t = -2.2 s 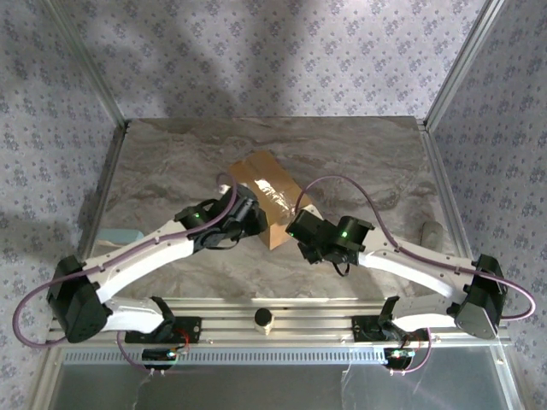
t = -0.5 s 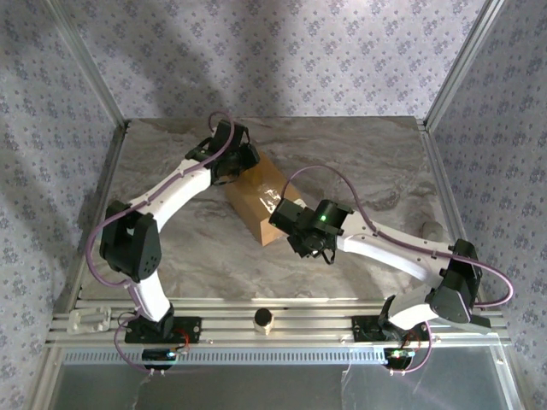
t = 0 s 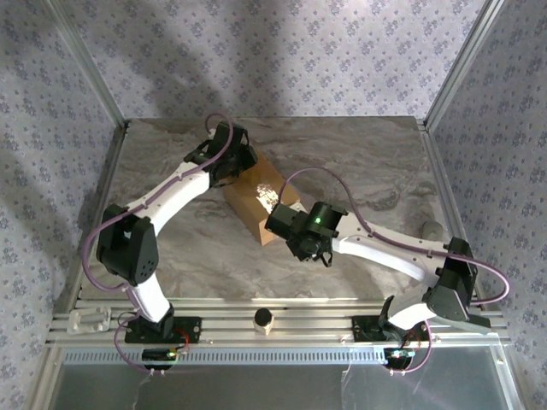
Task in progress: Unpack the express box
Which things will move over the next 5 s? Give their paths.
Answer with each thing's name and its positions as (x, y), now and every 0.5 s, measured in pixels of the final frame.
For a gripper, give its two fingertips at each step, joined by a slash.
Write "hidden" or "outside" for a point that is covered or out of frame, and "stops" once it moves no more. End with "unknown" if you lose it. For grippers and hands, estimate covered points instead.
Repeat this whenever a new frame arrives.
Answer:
brown cardboard box: (262, 194) (261, 194) (264, 193) (271, 191) (275, 190) stops
robot's left gripper: (243, 161)/(251, 157) (241, 162)/(251, 157) (222, 188)/(231, 184) (248, 218)/(255, 215) (254, 217)/(262, 214) (256, 218)/(263, 215) (244, 215)/(251, 211) (237, 166)/(246, 160) (257, 160)/(265, 157) (254, 160)/(262, 157) (253, 158)/(261, 155)
robot's right gripper: (305, 247)/(315, 241) (305, 247)/(315, 241) (305, 247)/(315, 241) (304, 246)/(314, 240) (303, 248)/(313, 241) (296, 249)/(306, 242) (294, 249)/(304, 242) (295, 248)/(305, 242) (295, 246)/(305, 239) (303, 249)/(314, 242) (319, 253)/(330, 247)

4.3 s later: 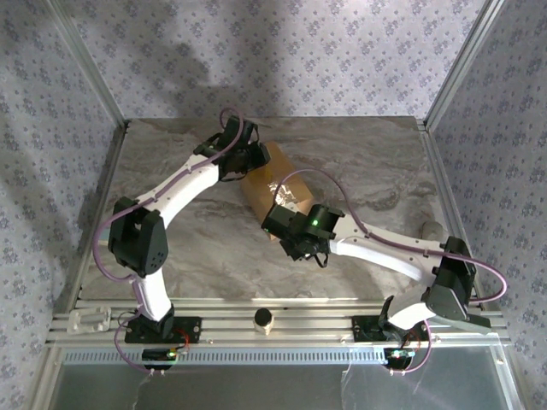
yellow and black utility knife: hidden hidden hidden (304, 196) (300, 184) (296, 184) (295, 181) (295, 179) (288, 154) (280, 124) (272, 93)
robot's left gripper: (256, 160)/(264, 157) (253, 159)/(260, 156) (255, 156)/(263, 152) (272, 157)/(281, 150) (280, 168)/(288, 162) (291, 176)/(297, 171) (297, 178)/(300, 175) (298, 174)/(300, 173) (280, 143)/(281, 141) (254, 92)/(256, 90) (254, 75)/(256, 73)
robot's right gripper: (296, 246)/(306, 240) (314, 253)/(325, 246) (324, 247)/(335, 242) (320, 225)/(332, 221) (307, 212)/(318, 208) (297, 205)/(309, 201) (295, 204)/(306, 200) (292, 202)/(308, 197) (292, 183)/(314, 182) (307, 141)/(318, 146) (304, 115)/(309, 118)

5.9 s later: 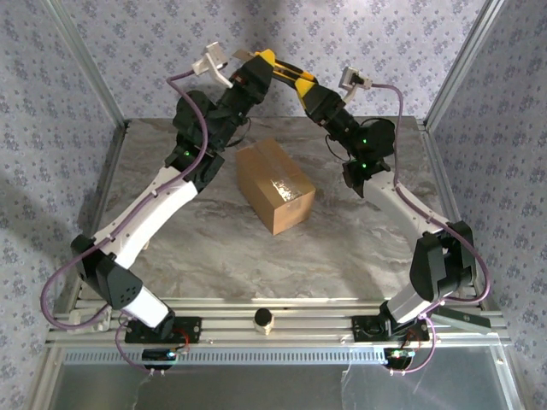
brown cardboard box: (274, 184) (274, 184) (274, 184) (274, 184) (274, 184) (274, 184) (274, 184) (274, 184) (275, 185) (277, 192) (279, 209)
yellow and black utility knife: (280, 71) (288, 73) (287, 74) (285, 77) (282, 86) (288, 95) (311, 108) (306, 141) (300, 169) (301, 186) (306, 201)
robot's left gripper: (268, 55)/(270, 54) (278, 58)/(280, 56) (279, 61)/(280, 60) (276, 63)/(277, 61) (250, 94)/(259, 81) (237, 126)/(248, 112) (210, 137)/(222, 125) (220, 147)/(230, 139) (233, 145)/(241, 139) (245, 149)/(252, 144) (245, 169)/(252, 164)
robot's right gripper: (298, 81)/(295, 82) (301, 76)/(298, 76) (300, 73)/(298, 74) (299, 74)/(297, 75) (295, 84)/(295, 85) (298, 91)/(300, 94) (311, 105)/(316, 106) (309, 131)/(316, 130) (304, 159)/(310, 156) (303, 178)/(308, 175) (305, 195)/(311, 192)

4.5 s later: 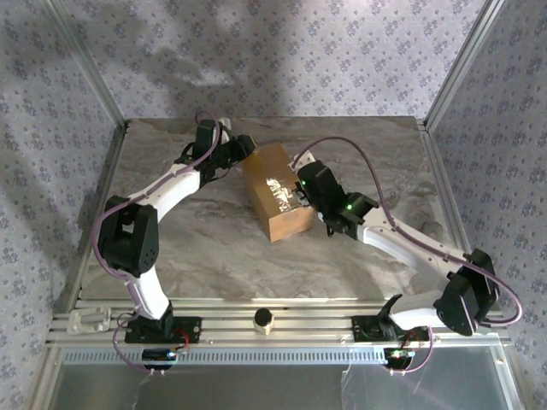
brown cardboard box: (277, 192) (279, 210) stops
yellow and black utility knife: (301, 187) (306, 202) (311, 195) (304, 167) (285, 166) (274, 169) (270, 170) (269, 171) (269, 173) (270, 178) (271, 179)
robot's left gripper: (245, 150)/(253, 145) (244, 170)/(251, 165) (236, 176)/(244, 171) (239, 180)/(250, 175) (240, 190)/(251, 184) stops
robot's right gripper: (303, 180)/(308, 177) (306, 196)/(311, 192) (312, 187)/(318, 184) (301, 164)/(307, 161) (281, 162)/(287, 158) (266, 166)/(271, 162) (266, 165)/(271, 161) (265, 167)/(270, 162) (265, 169)/(270, 164) (267, 172)/(272, 167) (267, 173)/(272, 169)

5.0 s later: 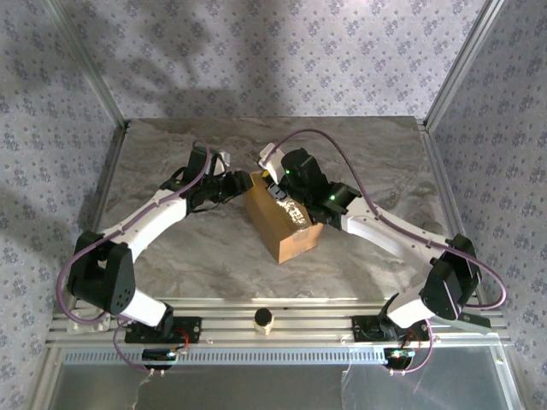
yellow and black utility knife: (271, 179) (271, 179) (271, 179) (271, 179) (272, 179) (273, 179) (273, 181) (274, 183) (276, 185) (278, 188) (279, 191)
robot's left gripper: (241, 191)/(251, 184) (234, 187)/(246, 182) (239, 175)/(252, 170) (245, 175)/(257, 172) (247, 176)/(258, 173) (248, 178)/(259, 174) stops
robot's right gripper: (267, 173)/(272, 169) (268, 174)/(272, 169) (268, 173)/(273, 169) (269, 173)/(274, 168) (270, 173)/(274, 169) (270, 174)/(275, 171) (271, 176)/(276, 173) (272, 178)/(277, 175) (273, 181)/(279, 177) (275, 183)/(280, 179) (278, 189)/(283, 185)

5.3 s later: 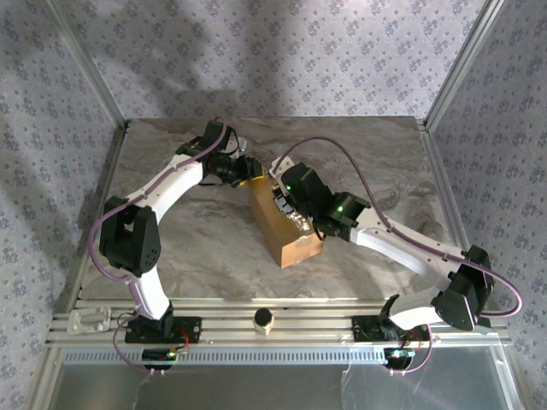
yellow and black utility knife: (279, 193) (280, 193) (282, 195) (284, 197) (285, 202) (286, 205) (288, 209) (288, 212) (290, 215) (292, 218) (293, 220)
robot's left gripper: (251, 181)/(260, 176) (251, 181)/(260, 176) (251, 181)/(260, 176) (251, 181)/(260, 176) (251, 181)/(260, 176) (252, 181)/(261, 176) (252, 181)/(261, 175) (252, 181)/(261, 175) (252, 180)/(261, 175) (251, 181)/(259, 176) (239, 184)/(248, 179)
robot's right gripper: (278, 189)/(283, 186) (279, 190)/(284, 186) (281, 192)/(287, 189) (282, 195)/(288, 192) (284, 199)/(289, 196) (285, 203)/(291, 199) (286, 206)/(292, 202) (287, 209)/(293, 206) stops

